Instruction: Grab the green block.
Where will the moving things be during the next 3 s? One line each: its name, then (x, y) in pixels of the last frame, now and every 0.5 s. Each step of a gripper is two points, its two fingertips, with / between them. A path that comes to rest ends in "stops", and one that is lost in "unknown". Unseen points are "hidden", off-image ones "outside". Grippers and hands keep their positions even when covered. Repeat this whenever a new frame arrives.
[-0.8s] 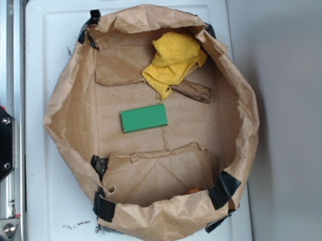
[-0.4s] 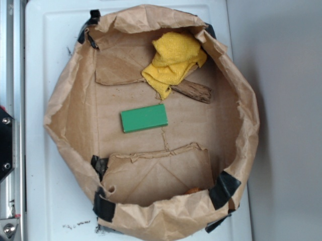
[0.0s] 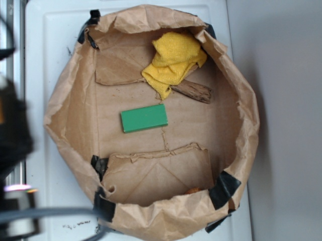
green block: (144, 118) (144, 118) (144, 118) (144, 118) (141, 119) (136, 120) (132, 121)
robot gripper: outside (117, 172)/(107, 103) (126, 168)/(118, 100) (146, 142)/(140, 91) (149, 138)/(144, 92) (148, 139)/(143, 96) (147, 140)/(141, 99)

